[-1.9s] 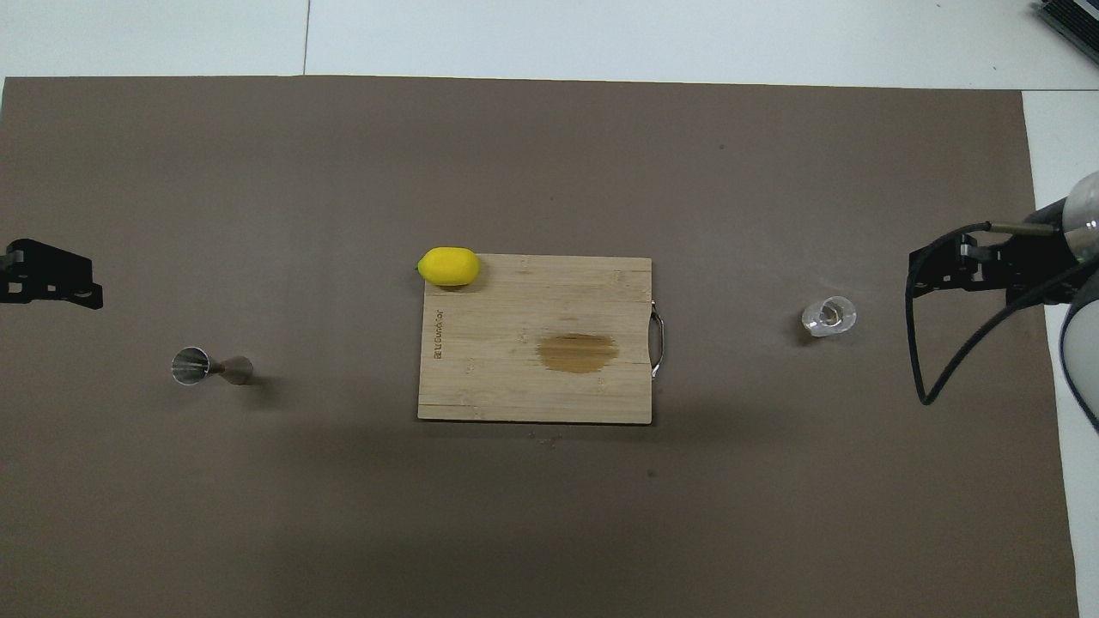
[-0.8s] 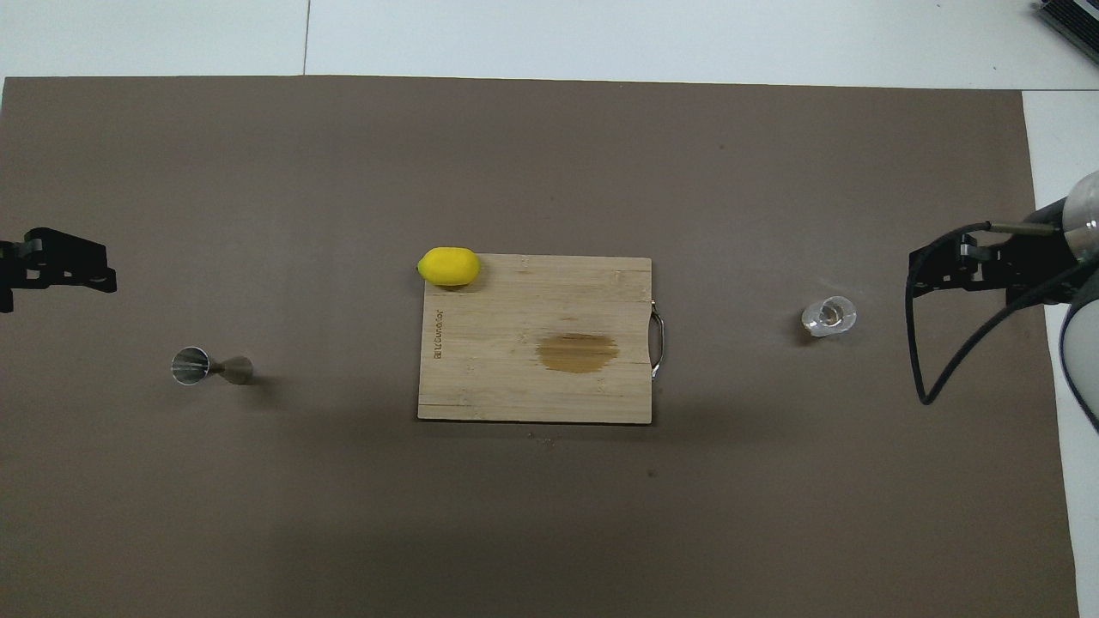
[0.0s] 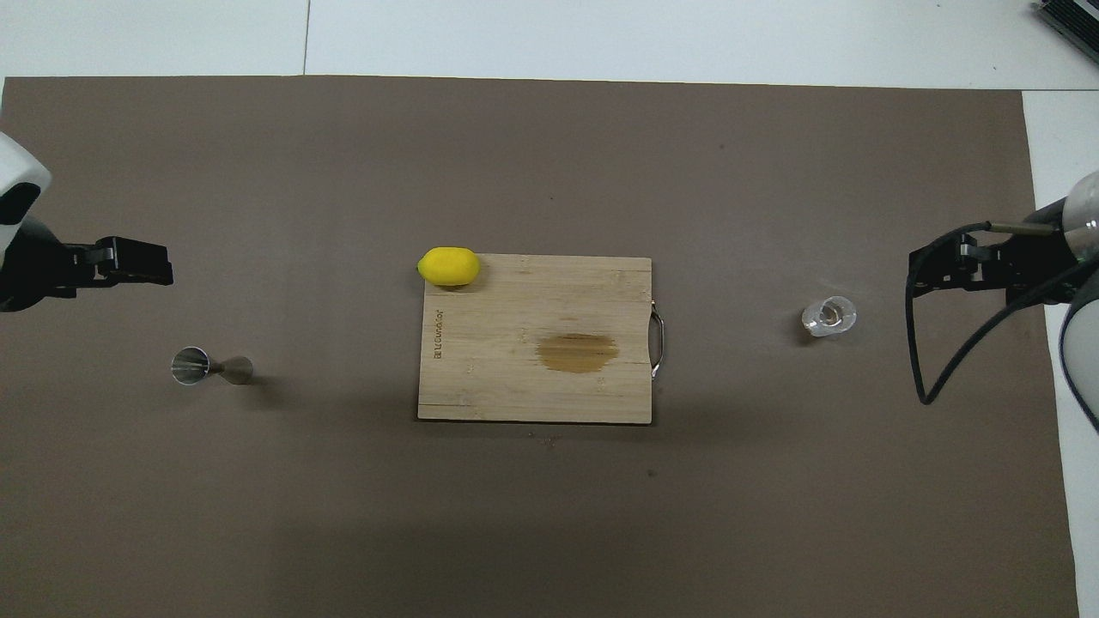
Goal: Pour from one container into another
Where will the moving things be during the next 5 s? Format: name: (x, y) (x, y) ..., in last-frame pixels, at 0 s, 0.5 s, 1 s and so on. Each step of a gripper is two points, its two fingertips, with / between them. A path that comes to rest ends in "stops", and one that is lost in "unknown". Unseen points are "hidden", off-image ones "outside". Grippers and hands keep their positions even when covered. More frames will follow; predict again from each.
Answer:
robot's left gripper: (162, 272)/(71, 285) (161, 266)/(69, 280) (187, 266)/(95, 276) (87, 262)/(8, 264) (16, 337)/outside (4, 380)/outside (49, 408)/(52, 358) (88, 404)/(93, 341) (126, 409)/(132, 344) (148, 399)/(156, 332) (167, 397)/(177, 330)

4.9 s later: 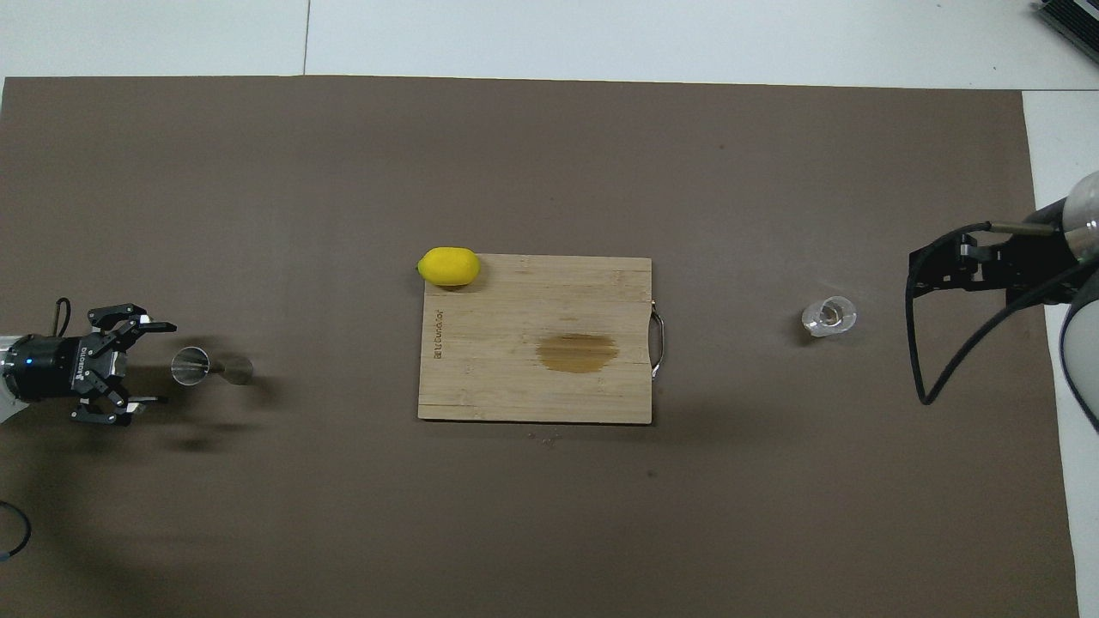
steel jigger: (211, 367) (211, 367) (211, 367) (211, 367) (214, 364) (217, 361) (226, 354) (282, 335) (381, 331) (474, 333) (552, 335)
robot's left gripper: (159, 396)/(169, 329) (183, 401)/(193, 334) (191, 395)/(200, 331) (195, 390)/(202, 336) (200, 380)/(205, 343) (206, 378)/(210, 342) (213, 369)/(217, 332) (270, 345)/(275, 307) (381, 346)/(383, 307) (477, 342)/(471, 304) (566, 345)/(554, 309)

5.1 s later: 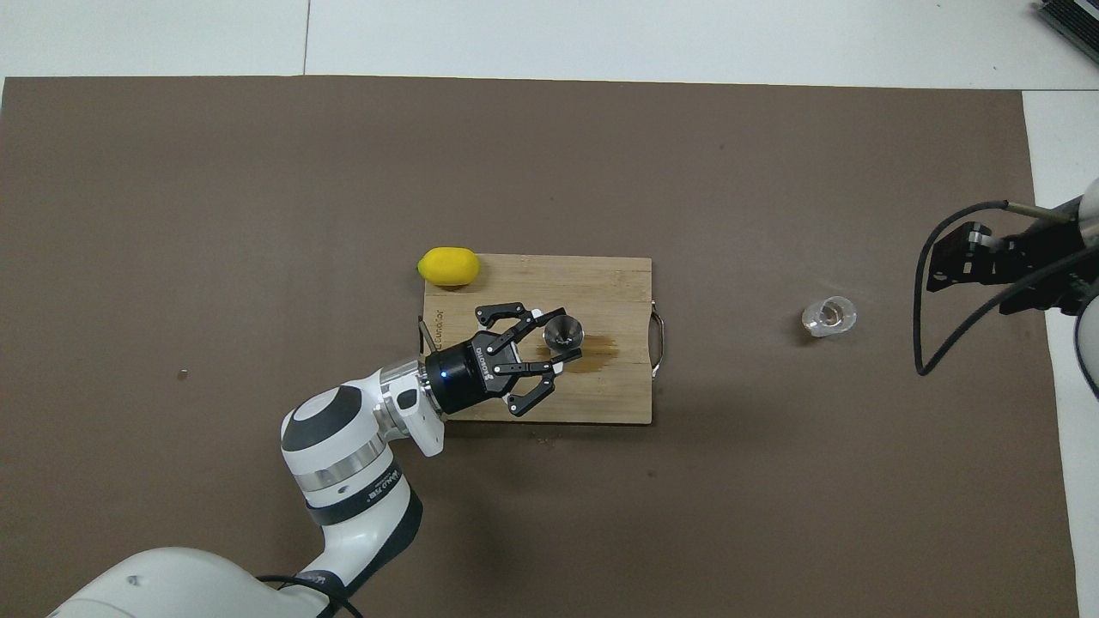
steel jigger: (563, 335) (580, 331) (584, 337) stops
small clear glass: (828, 316) (828, 316) (828, 316) (828, 316) (828, 316) (828, 316) (828, 316) (828, 316) (829, 311) (800, 303) (769, 294)
robot's left gripper: (577, 345)/(563, 310) (596, 336)/(580, 302) (603, 349)/(587, 315) (605, 350)/(589, 317) (604, 351)/(588, 318) (577, 377)/(550, 317) (507, 378)/(486, 315) (397, 402)/(389, 336) (280, 410)/(288, 343) (129, 411)/(146, 338) (85, 412)/(86, 338)
robot's right gripper: (1006, 302)/(934, 281) (959, 304)/(911, 259) (916, 311)/(890, 247) (898, 322)/(886, 260) (868, 341)/(862, 282) (841, 348)/(845, 291) (830, 340)/(840, 287) (815, 332)/(824, 282) (813, 322)/(819, 291) (794, 305)/(800, 272) (731, 308)/(734, 273)

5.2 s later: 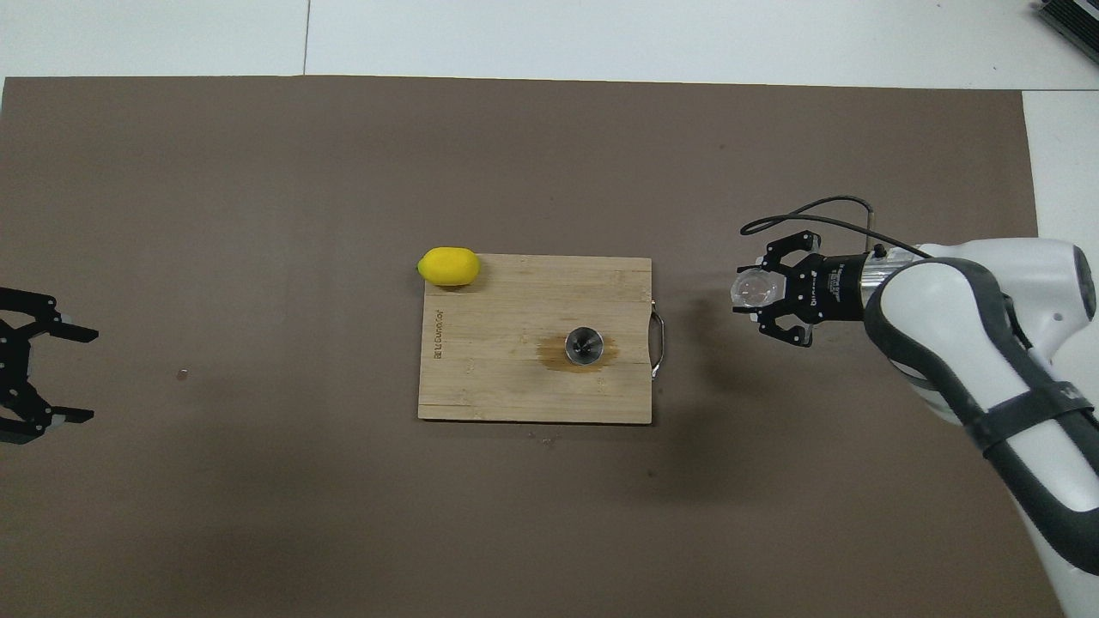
small clear glass: (756, 290) (665, 284) (645, 288) (635, 302) (627, 317) (616, 329) (610, 335) (614, 331) (623, 321) (635, 308) (656, 297)
robot's left gripper: (90, 402)/(75, 333) (80, 374)/(23, 325) (93, 372)/(11, 354) (88, 342)/outside (76, 331)/outside (75, 304)/outside (101, 316)/(9, 328) (79, 322)/outside stops
robot's right gripper: (710, 306)/(711, 271) (655, 306)/(657, 269) (636, 310)/(638, 272) (630, 324)/(631, 286) (621, 339)/(620, 300) (617, 342)/(614, 304) (615, 351)/(609, 313) (617, 348)/(615, 310) (609, 343)/(612, 305) (610, 332)/(617, 295) (658, 312)/(669, 278)

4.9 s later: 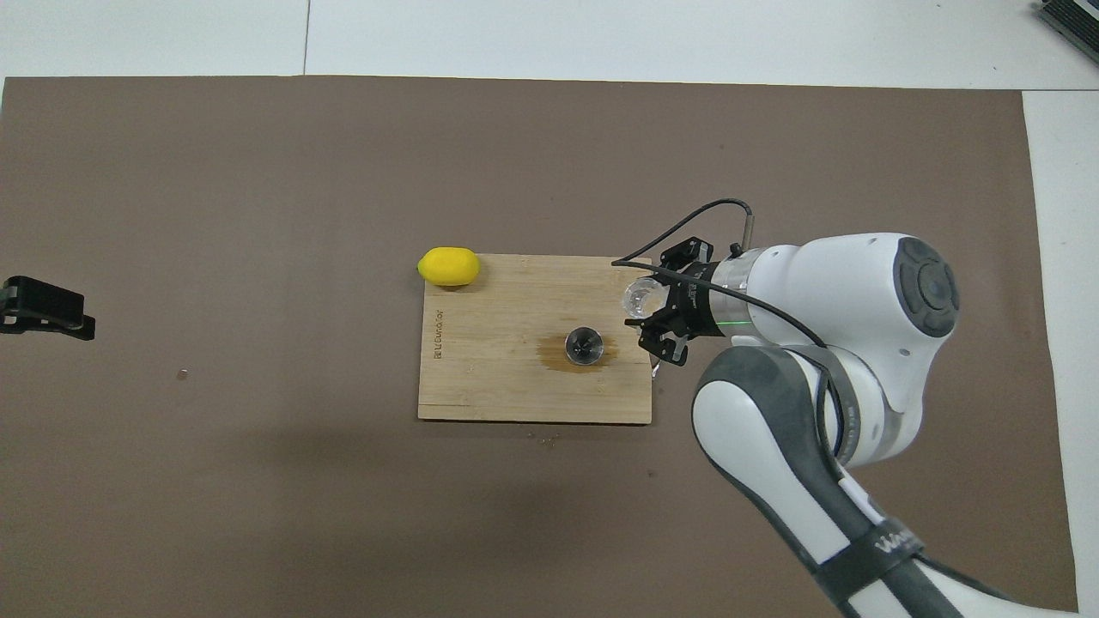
small clear glass: (644, 299) (723, 290) (789, 295) (815, 312) stops
robot's right gripper: (649, 314)/(660, 279) (701, 304)/(714, 272) (766, 305)/(782, 276) (796, 318)/(813, 291) (792, 332)/(816, 290) (789, 341)/(819, 291) (793, 347)/(818, 294) (817, 360)/(832, 304) (854, 361)/(855, 302) (895, 361)/(866, 305) (917, 348)/(859, 318)

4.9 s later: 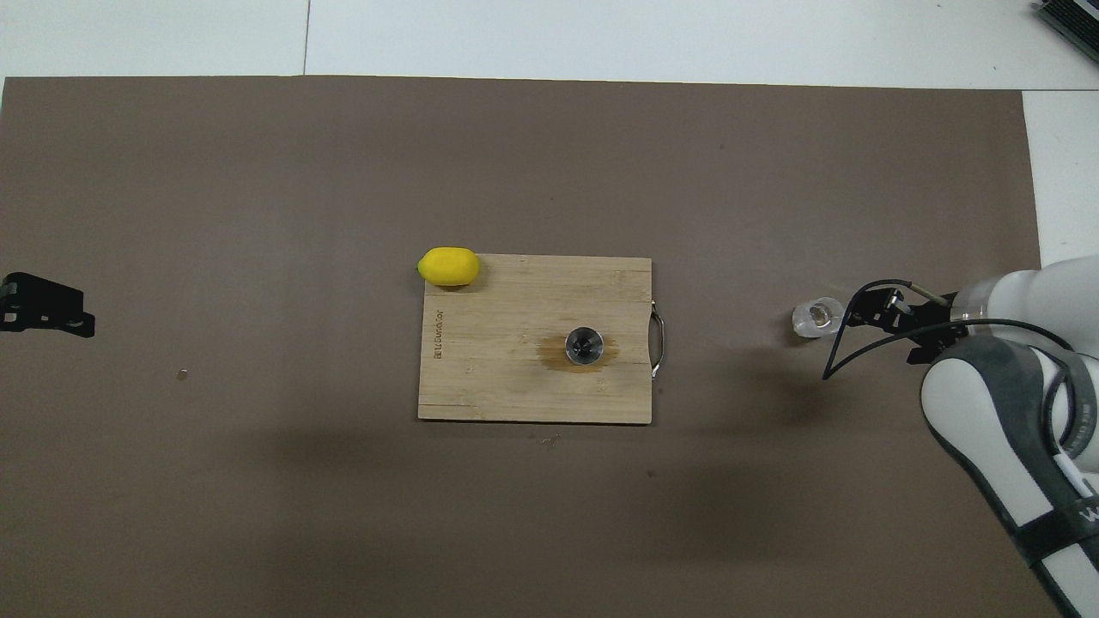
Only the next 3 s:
robot's right gripper: (910, 353)/(854, 318) (969, 313)/(893, 293) (1011, 282)/(919, 265) (1028, 281)/(933, 265) (1027, 292)/(932, 278) (1023, 291)/(928, 278) (1017, 283)/(923, 273)

